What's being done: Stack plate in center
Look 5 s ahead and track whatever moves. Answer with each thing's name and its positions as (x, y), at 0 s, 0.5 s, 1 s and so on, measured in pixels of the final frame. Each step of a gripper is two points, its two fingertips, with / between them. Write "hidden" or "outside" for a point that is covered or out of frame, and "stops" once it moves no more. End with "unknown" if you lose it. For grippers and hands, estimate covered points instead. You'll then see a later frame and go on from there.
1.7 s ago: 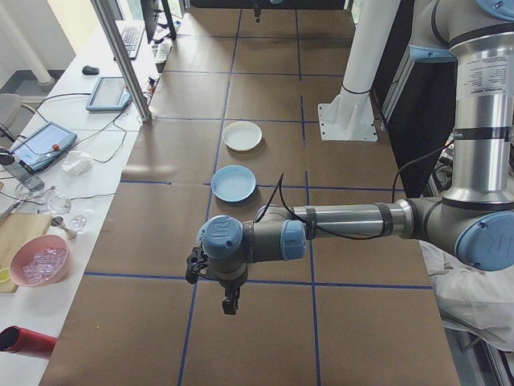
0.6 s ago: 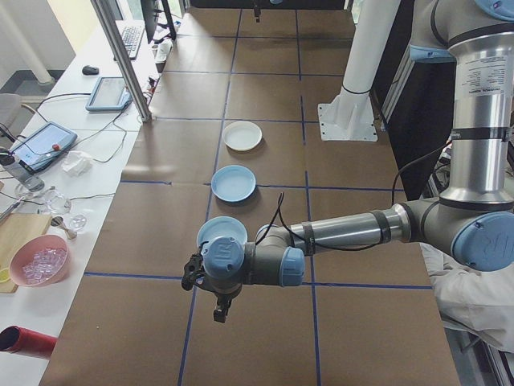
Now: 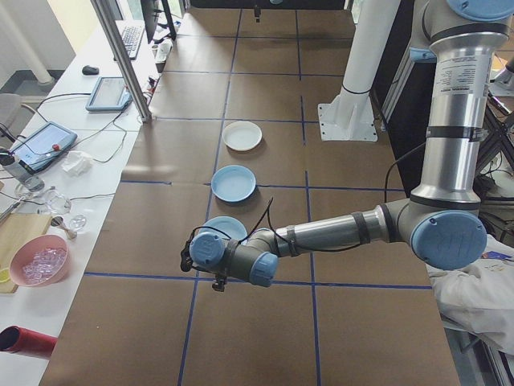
light blue plate: (222, 236) (222, 236) (222, 236) (222, 236) (222, 236) (222, 236) (223, 221) (224, 203) (228, 192) (231, 180) (232, 177)
left gripper: (217, 291)/(220, 287) (214, 285)/(218, 281) (211, 278)/(215, 275) (209, 274)/(213, 270) (207, 274)/(212, 271) (206, 275)/(210, 271) (208, 251)/(211, 246) (211, 221)/(214, 215) (214, 208)/(216, 202) (217, 195)/(219, 189) (217, 189)/(219, 184)

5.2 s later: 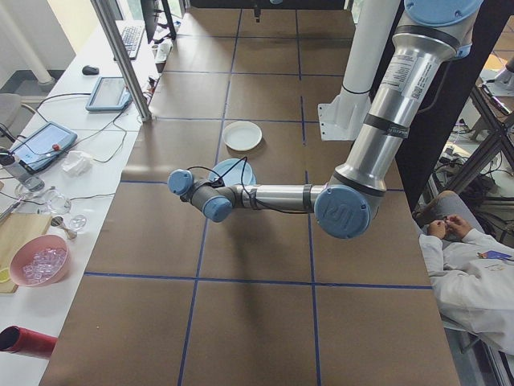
left gripper: (217, 188)/(219, 183) (218, 187)/(220, 181) (219, 185)/(221, 179) (217, 179)/(219, 173) (212, 169)/(215, 163) (218, 161)/(220, 155) (225, 152)/(227, 147) (231, 148)/(233, 143) stops

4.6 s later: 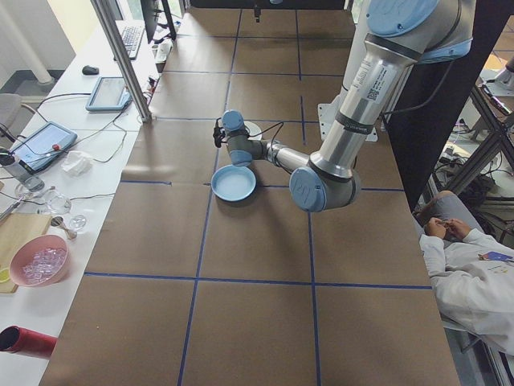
white plate: (242, 135) (237, 134) (232, 132) (230, 138) (229, 152) (229, 165) (229, 174) (230, 176) (231, 177) (232, 179) (234, 181)
left gripper: (235, 148)/(237, 144) (231, 147)/(232, 143) (226, 147)/(228, 143) (224, 153)/(225, 149) (223, 167)/(224, 163) (221, 181)/(223, 177) (221, 191)/(223, 187) (222, 194)/(223, 189) (221, 203)/(222, 198) (220, 215)/(221, 210) (219, 227)/(220, 222)

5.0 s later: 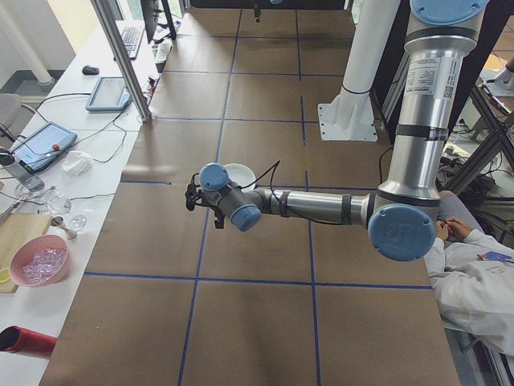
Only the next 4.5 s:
left gripper: (218, 228)/(220, 223) (211, 264)/(213, 258) (204, 299)/(206, 293) (208, 307)/(210, 301) (216, 306)/(218, 300) (222, 305)/(224, 299) stops

